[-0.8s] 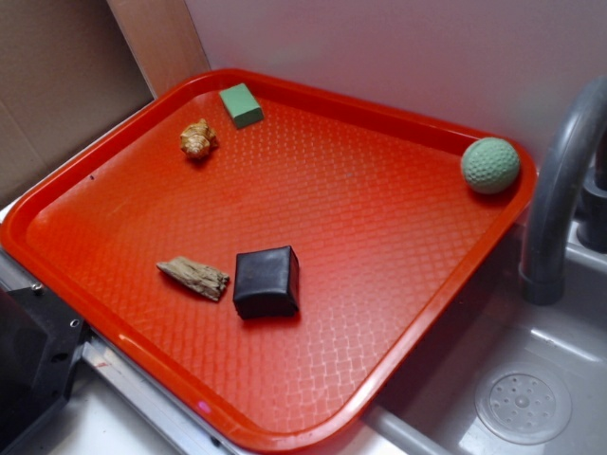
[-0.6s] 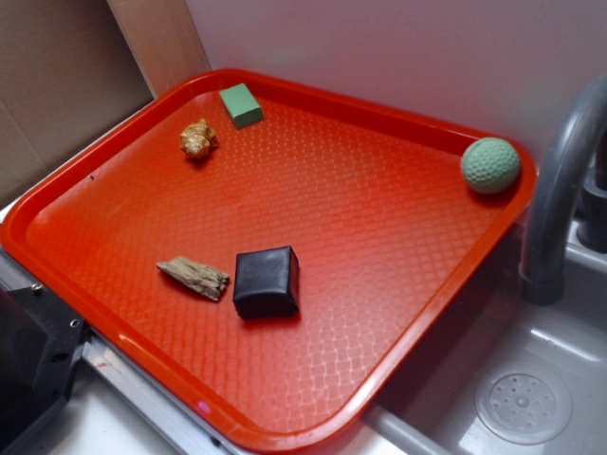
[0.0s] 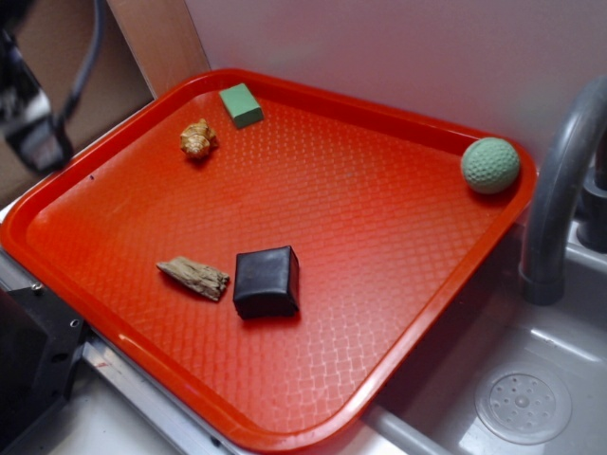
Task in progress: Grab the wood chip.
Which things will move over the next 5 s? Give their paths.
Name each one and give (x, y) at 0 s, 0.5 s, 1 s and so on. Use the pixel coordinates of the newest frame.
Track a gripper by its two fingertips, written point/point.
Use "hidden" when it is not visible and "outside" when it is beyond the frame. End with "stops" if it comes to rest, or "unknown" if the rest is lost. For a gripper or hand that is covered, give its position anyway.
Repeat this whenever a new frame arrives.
brown wood chip: (195, 277) (195, 277) (195, 277) (195, 277) (196, 276) (201, 269) (183, 254) (134, 205) (88, 139) (94, 88) (118, 64)
robot's right gripper: (42, 93)/(65, 135) (119, 171)/(119, 219) (119, 171)/(120, 219) (175, 192)/(166, 247) (209, 244)/(194, 302) (222, 251)/(215, 298) (206, 255)/(204, 286) (119, 140)/(132, 150) (82, 100)/(113, 105) (121, 81)/(154, 87) (133, 52)/(167, 58)

